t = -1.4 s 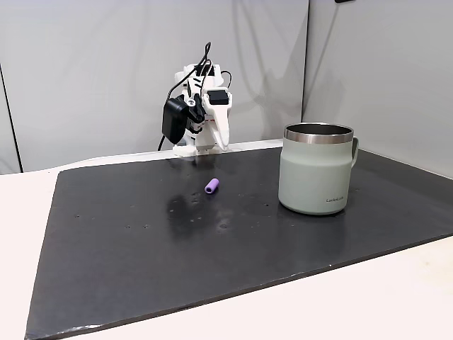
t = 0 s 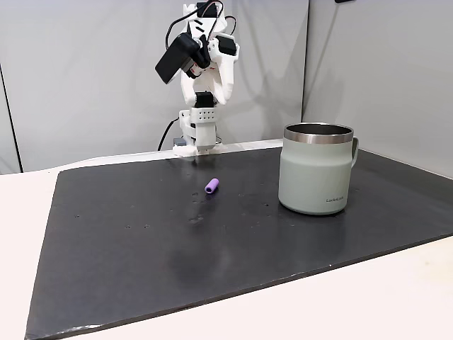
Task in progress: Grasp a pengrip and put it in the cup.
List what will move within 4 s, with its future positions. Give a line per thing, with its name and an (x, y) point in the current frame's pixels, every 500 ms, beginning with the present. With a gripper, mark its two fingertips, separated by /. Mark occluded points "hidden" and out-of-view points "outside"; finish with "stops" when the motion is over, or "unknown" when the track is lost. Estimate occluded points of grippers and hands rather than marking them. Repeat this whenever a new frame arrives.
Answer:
purple pen grip: (212, 186) (212, 186) (212, 186) (212, 186) (210, 185) (230, 151) (263, 95) (292, 104) (314, 122)
white robot gripper: (214, 103)/(225, 103) (212, 111)/(218, 115) (203, 144)/(218, 147) (200, 173)/(224, 178) (202, 182)/(217, 187) (222, 154)/(234, 155) (254, 101)/(267, 95) (283, 108)/(295, 105) (306, 125)/(318, 123)

